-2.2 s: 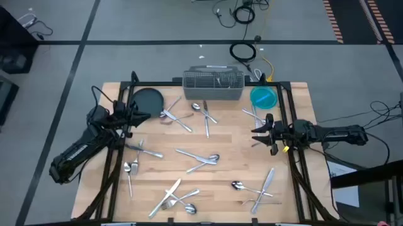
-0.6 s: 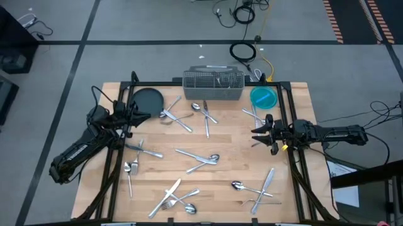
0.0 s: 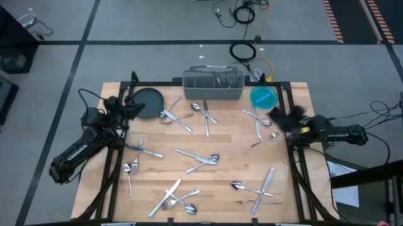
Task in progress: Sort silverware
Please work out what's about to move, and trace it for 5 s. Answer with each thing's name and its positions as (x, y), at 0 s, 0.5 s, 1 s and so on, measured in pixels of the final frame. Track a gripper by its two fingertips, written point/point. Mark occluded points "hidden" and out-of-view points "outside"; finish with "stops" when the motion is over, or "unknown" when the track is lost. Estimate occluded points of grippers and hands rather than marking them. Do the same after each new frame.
robot's left gripper: (144, 104)/(144, 104) (113, 87)/(113, 87) (151, 98)/(150, 100) (160, 103)/(158, 107) (163, 102)/(161, 107) (164, 102)/(163, 107) (164, 101)/(163, 106) stops
robot's right gripper: (272, 116)/(269, 113) (271, 100)/(272, 97) (256, 123)/(259, 114) (253, 125)/(259, 118) (259, 119)/(265, 114) (258, 121)/(264, 116) (258, 124)/(263, 119) (262, 123)/(262, 123) (260, 118)/(260, 118) (261, 123)/(262, 121) (261, 129)/(269, 123)

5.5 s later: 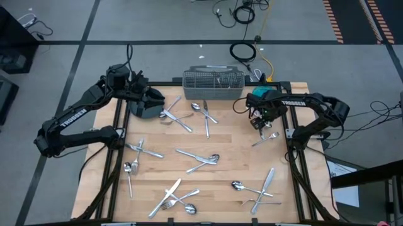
silver table knife: (259, 124) (259, 123) (258, 123) (255, 122) (253, 121) (253, 121) (253, 121) (253, 121) (252, 121) (251, 121) (248, 120)
robot's right gripper: (264, 126)/(272, 120) (264, 132)/(272, 128) (263, 130)/(269, 127) (265, 129)/(265, 129) (270, 124)/(270, 124) (255, 115)/(260, 109) (257, 119)/(267, 116) (255, 121)/(264, 121) (255, 118)/(263, 118) (256, 121)/(261, 121) (260, 124)/(261, 124)

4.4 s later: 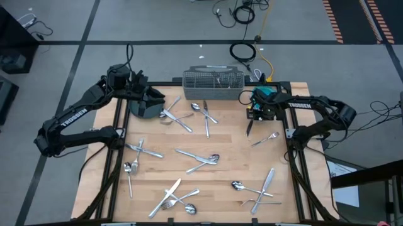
silver spoon: (258, 115) hidden hidden hidden hidden hidden hidden hidden hidden (215, 78) (215, 78)
robot's left gripper: (165, 97)/(165, 101) (165, 97)/(165, 101) (165, 97)/(165, 101) (165, 93)/(165, 97) (165, 92)/(165, 97) (165, 92)/(165, 97) (165, 92)/(165, 97) (165, 92)/(165, 97) (165, 91)/(166, 96) (162, 88)/(160, 93) (165, 113)/(162, 117)
robot's right gripper: (255, 121)/(261, 121) (260, 122)/(260, 122) (271, 112)/(271, 112) (262, 75)/(262, 75) (249, 67)/(249, 67) (230, 57)/(230, 57) (220, 67)/(220, 67) (219, 70)/(217, 68) (224, 57)/(223, 49) (256, 86)/(262, 79) (243, 128)/(248, 122)

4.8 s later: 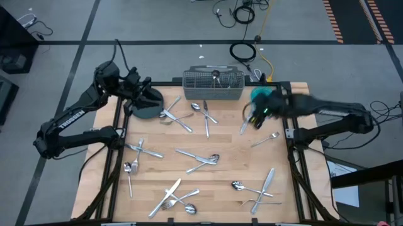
robot's left gripper: (162, 101)/(158, 106) (167, 123)/(164, 127) (170, 131)/(167, 135) (170, 132)/(167, 136) (170, 132)/(167, 136) (171, 132)/(169, 136) (186, 137)/(185, 142) (193, 144)/(191, 150) (203, 153)/(200, 159) (199, 157)/(196, 161) (202, 149)/(199, 157)
robot's right gripper: (250, 113)/(256, 107) (240, 144)/(244, 138) (226, 156)/(229, 150) (218, 155)/(222, 150) (217, 154)/(222, 149) (217, 154)/(222, 149) (218, 156)/(223, 150) (225, 152)/(230, 146) (232, 144)/(237, 138) (235, 149)/(240, 142) (235, 150)/(240, 142)

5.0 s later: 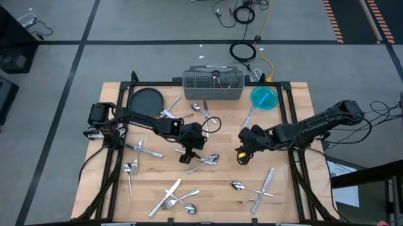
silver table knife: (196, 157) (196, 157) (196, 157) (196, 157) (197, 153) (201, 134) (198, 97) (190, 69) (190, 62) (193, 71) (190, 76)
robot's left gripper: (202, 149)/(199, 157) (204, 151)/(201, 159) (204, 157)/(201, 165) (203, 157)/(202, 160) (203, 153)/(203, 154) (209, 134)/(209, 134) (206, 92)/(206, 92) (191, 58)/(191, 58) (189, 59)/(189, 59) (194, 68)/(194, 68) (191, 74)/(191, 75)
robot's right gripper: (235, 150)/(240, 142) (235, 150)/(240, 142) (236, 150)/(241, 142) (236, 150)/(241, 143) (236, 149)/(241, 142) (239, 134)/(244, 127) (241, 131)/(247, 125) stops

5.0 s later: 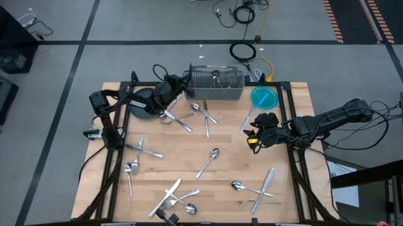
silver spoon: (209, 161) (209, 161) (209, 161) (209, 161) (209, 161) (209, 161) (208, 164) (209, 162) (214, 147) hidden hidden
robot's left gripper: (191, 74)/(191, 75) (195, 75)/(197, 77) (174, 76)/(175, 79) (161, 81)/(162, 84) stops
robot's right gripper: (243, 131)/(249, 125) (242, 135)/(247, 128) (224, 144)/(230, 139) (217, 150)/(223, 146) (216, 151)/(221, 147) (215, 151)/(221, 147) (217, 153)/(217, 152) (214, 148)/(214, 148) (218, 124)/(218, 124) (225, 87)/(225, 87) (221, 57)/(221, 57)

